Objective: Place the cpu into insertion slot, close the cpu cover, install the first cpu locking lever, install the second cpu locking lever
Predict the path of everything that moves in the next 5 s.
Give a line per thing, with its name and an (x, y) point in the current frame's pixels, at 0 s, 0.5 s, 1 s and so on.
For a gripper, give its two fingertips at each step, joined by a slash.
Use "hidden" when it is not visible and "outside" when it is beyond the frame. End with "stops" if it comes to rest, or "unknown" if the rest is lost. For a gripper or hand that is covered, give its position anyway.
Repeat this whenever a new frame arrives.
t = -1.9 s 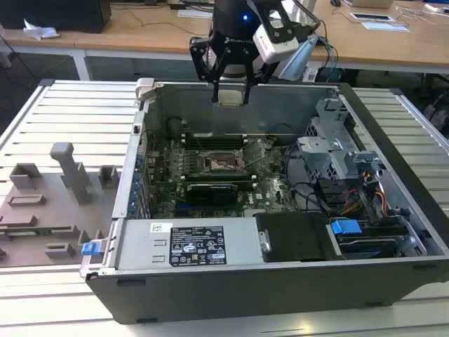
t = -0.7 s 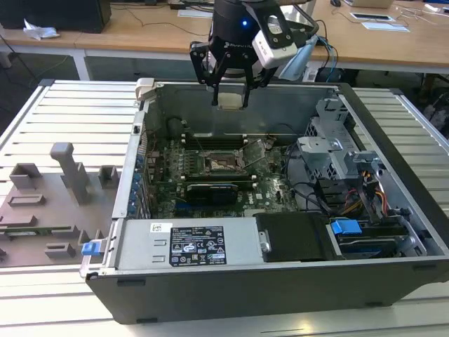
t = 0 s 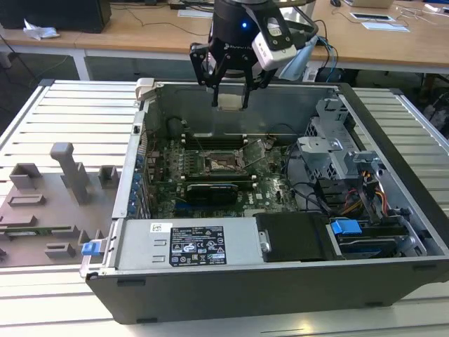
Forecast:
square silver CPU: (230, 102) (230, 103) (229, 104) (229, 105) (229, 106) (229, 108) (229, 108) (229, 109) (229, 111) stops
gripper: (242, 106)/(217, 105) (242, 107)/(217, 106) (242, 109)/(217, 107) (241, 110)/(217, 109) (241, 111)/(217, 110) (241, 112)/(217, 111) (241, 113)/(216, 111) (241, 113)/(216, 112) stops

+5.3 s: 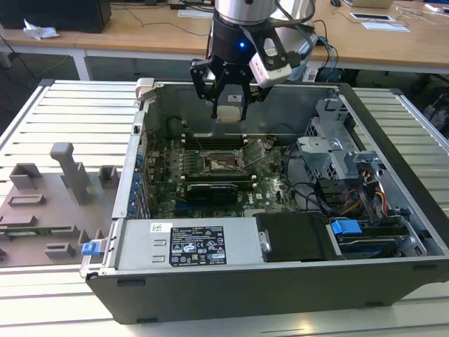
square silver CPU: (229, 114) (229, 116) (228, 119) (228, 119) (229, 120) (229, 122) (230, 126) (231, 129) (231, 131) (230, 135) (230, 138)
gripper: (240, 118)/(216, 117) (240, 119)/(216, 118) (240, 122)/(216, 121) (240, 124)/(216, 123) (240, 123)/(217, 123) (240, 125)/(217, 125) (241, 129)/(218, 129) (241, 132)/(219, 132) (241, 134)/(219, 134) (241, 137)/(219, 137) (240, 140)/(219, 141)

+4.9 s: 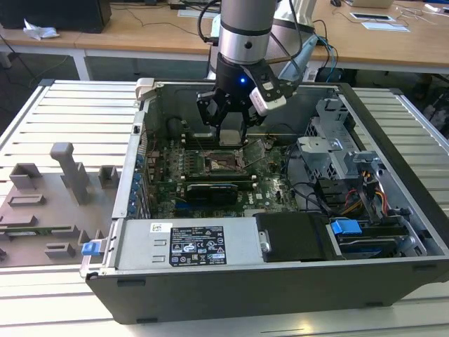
square silver CPU: (230, 138) (229, 142) (229, 145) (228, 148) stops
gripper: (240, 140)/(219, 140) (240, 144)/(218, 144) (239, 148)/(218, 148) (239, 151)/(218, 152) (238, 153)/(218, 153) (238, 153)/(218, 153) stops

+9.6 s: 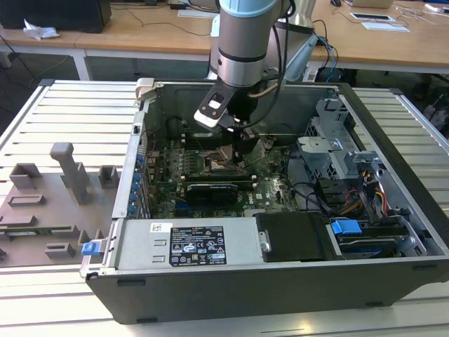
gripper: (236, 162)/(226, 148) (235, 162)/(227, 148) (235, 162)/(228, 148) (234, 162)/(229, 148) (234, 162)/(230, 148) (233, 162)/(231, 148) (233, 163)/(231, 148) (233, 162)/(231, 148) (231, 163)/(228, 149) (228, 164)/(226, 150) (227, 164)/(225, 151)

